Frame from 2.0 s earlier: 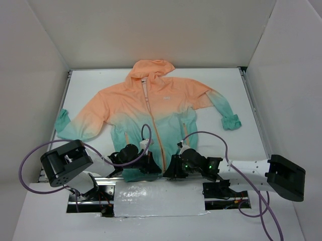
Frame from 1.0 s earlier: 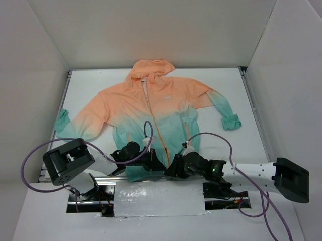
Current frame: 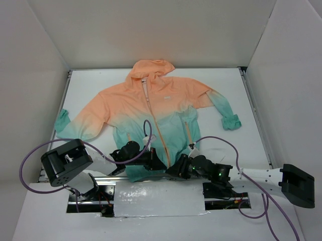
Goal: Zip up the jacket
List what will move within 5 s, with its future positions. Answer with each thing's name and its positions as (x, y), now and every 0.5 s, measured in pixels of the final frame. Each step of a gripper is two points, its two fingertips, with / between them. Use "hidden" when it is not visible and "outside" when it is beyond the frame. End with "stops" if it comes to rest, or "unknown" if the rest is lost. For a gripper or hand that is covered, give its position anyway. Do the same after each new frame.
robot's right gripper: (166, 171)/(169, 172) (166, 171)/(169, 172) (168, 171)/(169, 173) (167, 171)/(171, 174) (168, 169)/(171, 171) (168, 170)/(170, 172) (169, 170)/(171, 171) (171, 170)/(171, 170) (171, 170)/(171, 170) (169, 167)/(169, 167) (169, 165)/(169, 165)

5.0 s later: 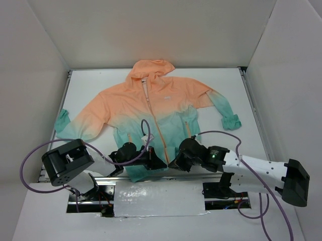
orange and teal hooded jacket: (149, 117) (149, 117) (149, 117) (149, 118) (149, 118) (151, 119) (156, 121) (161, 122) (163, 120) (163, 122) (162, 123)
robot's left gripper: (167, 165)/(167, 165) (165, 164)/(165, 164) (162, 163)/(162, 163) (163, 163)/(163, 163) (165, 167)/(165, 167) (161, 170)/(161, 170) (157, 175)/(157, 175) (146, 178)/(146, 178) (136, 173)/(136, 173) (131, 173)/(135, 173) (124, 152)/(140, 151)
robot's right gripper: (169, 165)/(169, 165) (167, 164)/(167, 164) (165, 162)/(165, 162) (169, 156)/(169, 156) (167, 146)/(167, 146) (161, 112)/(161, 112) (172, 85)/(172, 85) (194, 65)/(194, 65) (196, 56)/(196, 56) (194, 50)/(196, 57) (195, 42)/(204, 55)

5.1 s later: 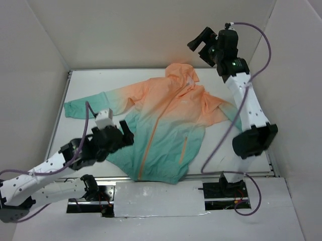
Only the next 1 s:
robot's left gripper: (114, 137)/(132, 134) (53, 109)/(69, 95) (57, 138)/(74, 126)
robot's right gripper: (189, 44)/(202, 55) (233, 97)/(250, 100) (226, 130)/(244, 132)

